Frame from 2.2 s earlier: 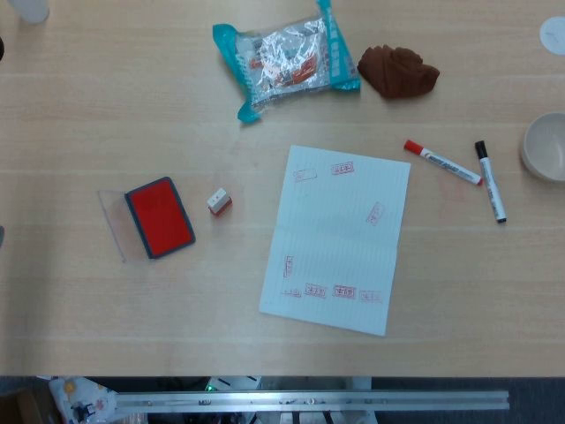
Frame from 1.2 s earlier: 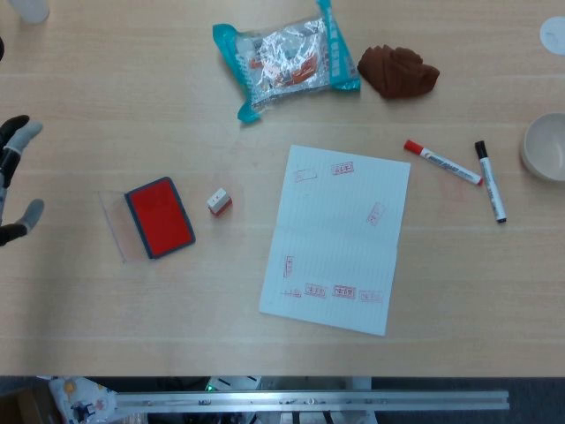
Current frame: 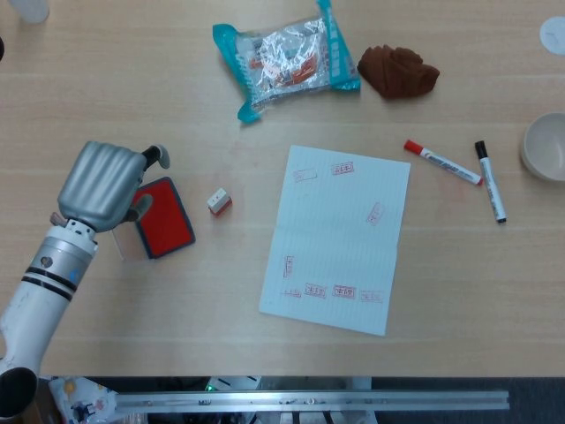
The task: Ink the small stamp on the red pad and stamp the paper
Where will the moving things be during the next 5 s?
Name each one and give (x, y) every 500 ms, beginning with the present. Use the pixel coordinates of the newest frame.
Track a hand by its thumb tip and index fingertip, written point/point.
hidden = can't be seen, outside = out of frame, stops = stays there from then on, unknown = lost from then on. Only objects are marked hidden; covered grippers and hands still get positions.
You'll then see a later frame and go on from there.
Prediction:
small white and red stamp: (220, 202) (220, 202) (220, 202) (220, 200) (220, 193) (220, 187) (220, 187) (220, 187) (221, 189) (223, 192) (221, 186)
five-fingered robot hand: (148, 198)/(166, 164) (187, 215)/(205, 184) (212, 212)/(230, 177) (214, 209)/(229, 173) (214, 201)/(228, 165) (211, 191)/(224, 154) (216, 199)/(226, 174) (215, 196)/(224, 177) (217, 197)/(225, 180) (218, 199)/(227, 182) (214, 194)/(223, 176)

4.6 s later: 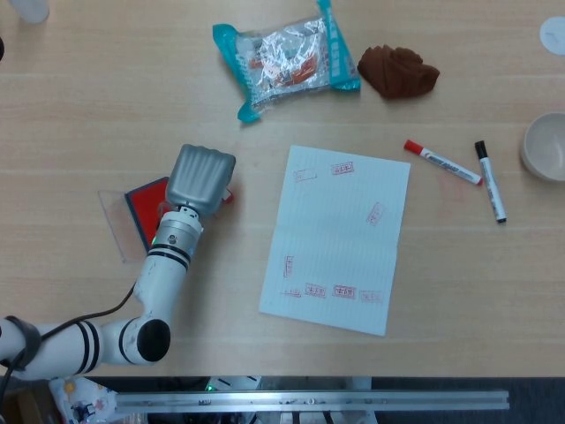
five-fingered robot hand: (218, 199)/(227, 182) (213, 193)/(222, 175) (168, 200)/(178, 181) (166, 205)/(176, 188) (160, 209)/(171, 192) (158, 210)/(169, 195) (160, 212)/(172, 197) (169, 213)/(181, 198) (207, 220)/(222, 203) (262, 241)/(280, 228) (287, 245)/(304, 234)

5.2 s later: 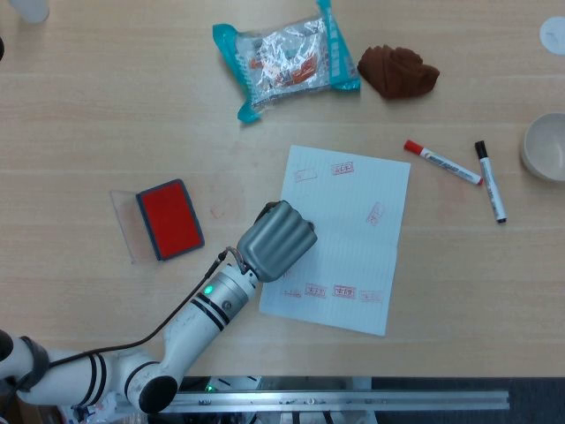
five-fingered robot hand: (290, 243)/(306, 231) (290, 245)/(307, 235) (290, 246)/(307, 236) (292, 246)/(309, 237) (290, 246)/(307, 236) (283, 231)/(300, 219) (252, 218)/(268, 205) (231, 215)/(247, 200) (228, 216)/(248, 197) (225, 216)/(248, 194) (204, 208)/(226, 176)

